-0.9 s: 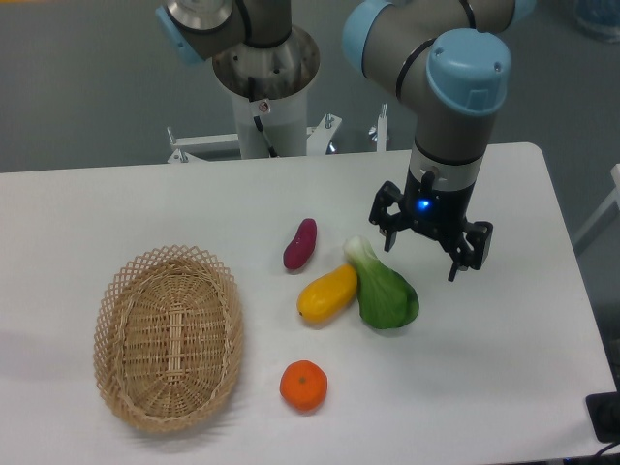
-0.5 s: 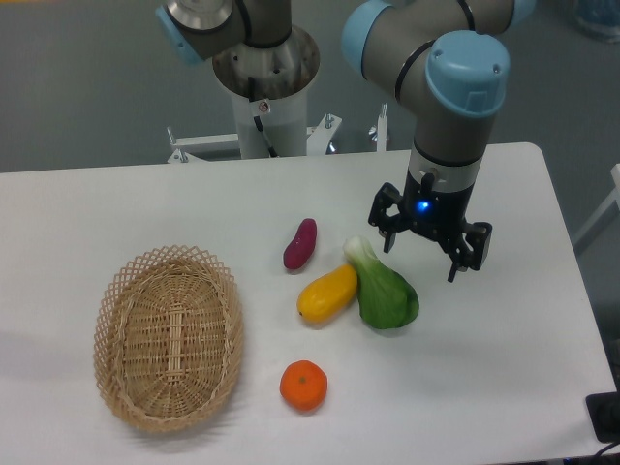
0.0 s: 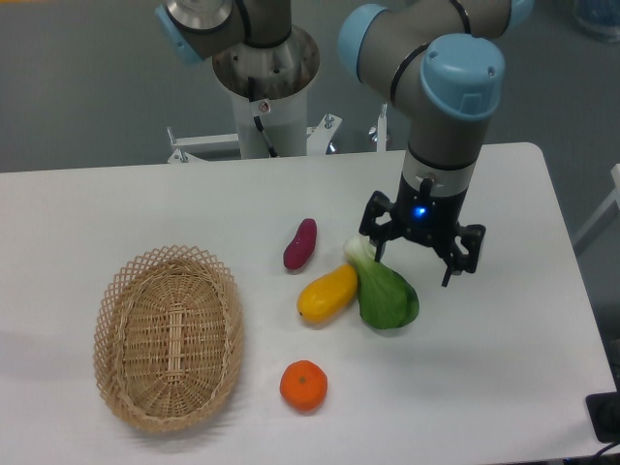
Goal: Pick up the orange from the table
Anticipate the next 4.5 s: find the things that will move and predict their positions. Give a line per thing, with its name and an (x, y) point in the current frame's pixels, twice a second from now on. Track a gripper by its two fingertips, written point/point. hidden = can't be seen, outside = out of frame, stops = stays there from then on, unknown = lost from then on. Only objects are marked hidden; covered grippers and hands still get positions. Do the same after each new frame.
orange: (304, 386) (304, 386) (304, 386) (304, 386) (304, 386) (304, 386) (303, 386) (302, 387) (329, 375) (387, 320)
gripper: (443, 280)/(381, 258) (429, 299)/(368, 278) (383, 337)/(326, 320) (345, 372)/(291, 354) (332, 383)/(281, 365) (328, 391)/(277, 373) (329, 390)/(282, 375) (322, 390)/(287, 378) (351, 376)/(316, 361) (409, 326)/(370, 309)

